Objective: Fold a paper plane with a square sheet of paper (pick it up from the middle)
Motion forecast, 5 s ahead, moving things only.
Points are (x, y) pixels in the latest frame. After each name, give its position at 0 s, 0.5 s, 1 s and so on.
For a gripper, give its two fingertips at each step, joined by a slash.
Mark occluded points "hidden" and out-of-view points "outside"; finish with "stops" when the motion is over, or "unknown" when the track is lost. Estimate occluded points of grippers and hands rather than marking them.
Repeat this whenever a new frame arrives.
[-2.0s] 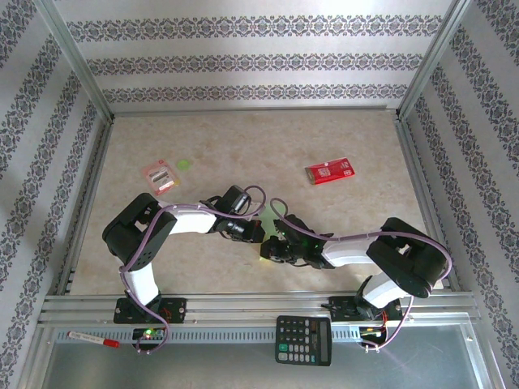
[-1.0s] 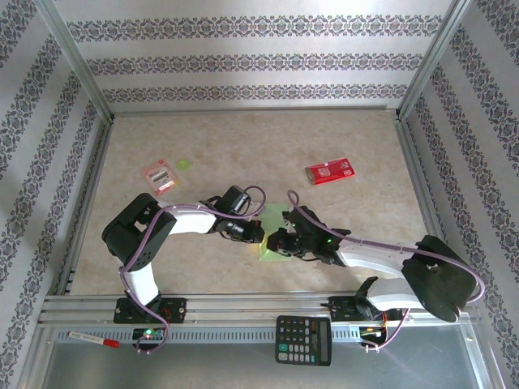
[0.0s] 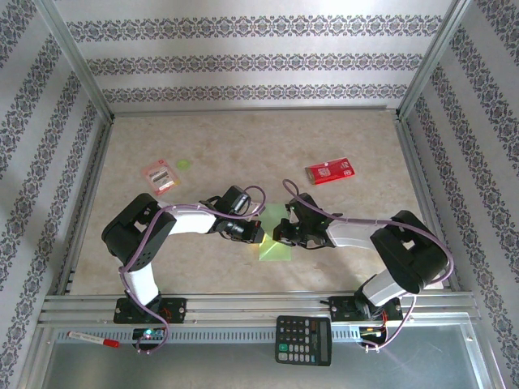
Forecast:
robot's left gripper: (263, 240)/(263, 240) (262, 240)/(262, 240) (260, 233)/(263, 234) (267, 247)/(267, 247) (265, 248)/(265, 248) (263, 248)/(263, 248) (263, 248)/(263, 248) (268, 249)/(268, 249) (265, 252)/(265, 252) stops

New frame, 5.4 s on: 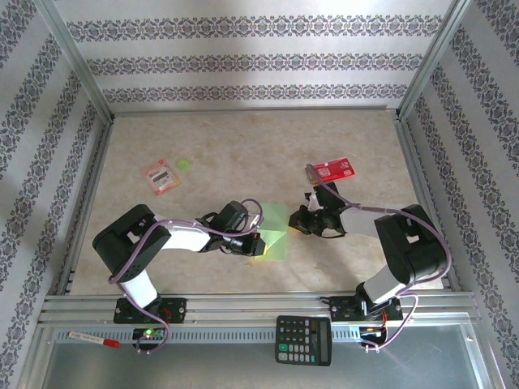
robot's left gripper: (265, 252)/(265, 252) (265, 252)/(265, 252) (265, 252)/(265, 252) (266, 250)/(266, 250) (273, 243)/(273, 243) (273, 245)/(274, 245) (269, 249)/(269, 249) (261, 256)/(261, 256) (253, 262)/(253, 262) (269, 237)/(269, 237) (264, 238)/(264, 238)
robot's right gripper: (288, 225)/(289, 226) (269, 238)/(270, 239) (274, 236)/(275, 236) (277, 234)/(277, 234) (276, 234)/(277, 234) (276, 234)/(277, 234) (277, 234)/(277, 234) (277, 234)/(277, 234) (276, 234)/(276, 234) (286, 235)/(291, 236) (284, 254)/(292, 256)

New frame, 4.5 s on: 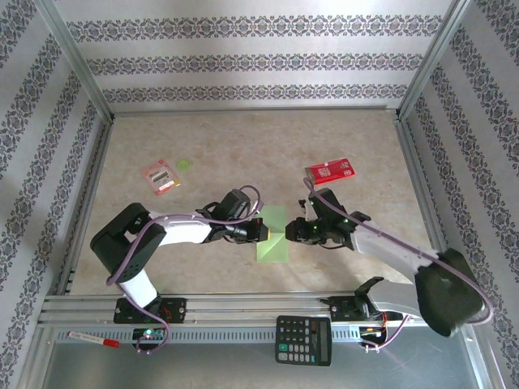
light green paper: (272, 234) (273, 234) (273, 233) (273, 233) (273, 233) (273, 233) (301, 213) (300, 225) (283, 236) (267, 243) (266, 244)
robot's left gripper: (268, 237)/(269, 237) (264, 238)/(264, 238) (264, 238)/(264, 238) (264, 238)/(264, 238) (264, 238)/(264, 238) (264, 238)/(264, 238) (259, 220)/(268, 218) (204, 193)/(226, 185) (211, 215)/(226, 202) (238, 219)/(247, 211) (256, 221)/(262, 216)
robot's right gripper: (286, 236)/(292, 237) (284, 254)/(292, 256) (279, 252)/(287, 254) (276, 248)/(284, 251) (280, 249)/(287, 252) (284, 250)/(284, 250) (304, 228)/(304, 228) (295, 234)/(295, 234) (261, 254)/(261, 254) (255, 263)/(255, 263) (254, 263)/(255, 263)

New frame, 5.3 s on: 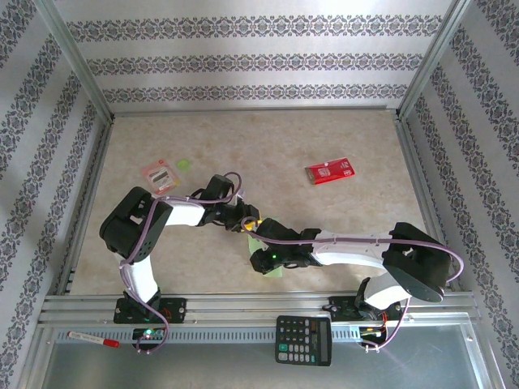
robot's left gripper: (256, 225)/(261, 221) (256, 226)/(261, 223) (256, 226)/(260, 223) (256, 226)/(261, 223) (245, 214)/(251, 210) (248, 226)/(254, 222) (262, 221)/(268, 217) stops
robot's right gripper: (254, 264)/(257, 263) (257, 263)/(261, 261) (265, 253)/(265, 253) (268, 254)/(268, 254) (252, 261)/(252, 261) (250, 263)/(250, 263) (261, 259)/(261, 259) (266, 255)/(266, 255) (271, 250)/(271, 250) stops

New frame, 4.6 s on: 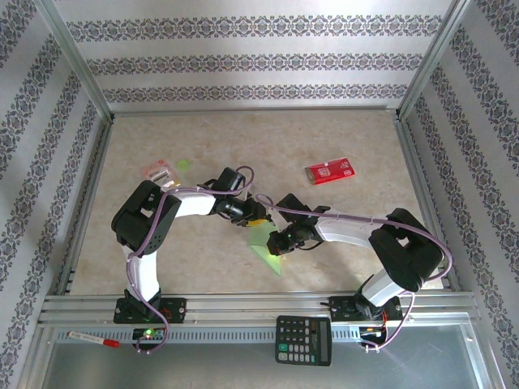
light green paper: (266, 242) (266, 243) (266, 243) (265, 242) (263, 241) (255, 230) stops
robot's left gripper: (261, 222)/(266, 220) (261, 222)/(266, 220) (261, 222)/(266, 220) (260, 222)/(266, 219) (234, 206)/(241, 201) (240, 228)/(243, 226) (250, 233)/(252, 231) (249, 235)/(251, 234) (247, 237)/(249, 236) (251, 238)/(254, 237) (250, 242)/(253, 240)
robot's right gripper: (271, 251)/(271, 251) (272, 252)/(272, 252) (272, 252)/(272, 252) (272, 252)/(272, 252) (268, 249)/(268, 249) (259, 239)/(259, 239) stops

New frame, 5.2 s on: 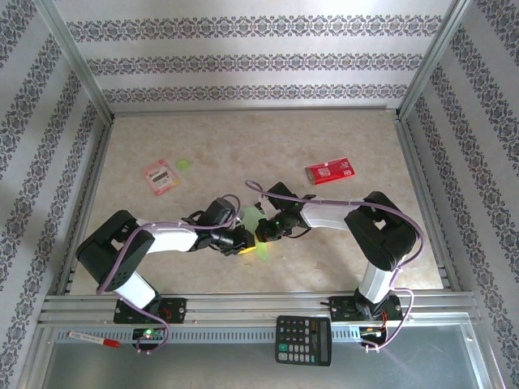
robot's left gripper: (253, 248)/(256, 246) (255, 249)/(258, 248) (254, 243)/(258, 241) (258, 248)/(261, 247) (260, 249)/(263, 247) (264, 252)/(267, 250) (263, 253)/(266, 251) (263, 255)/(266, 253) (252, 235)/(255, 233) (246, 230)/(249, 229) (244, 231)/(247, 229)

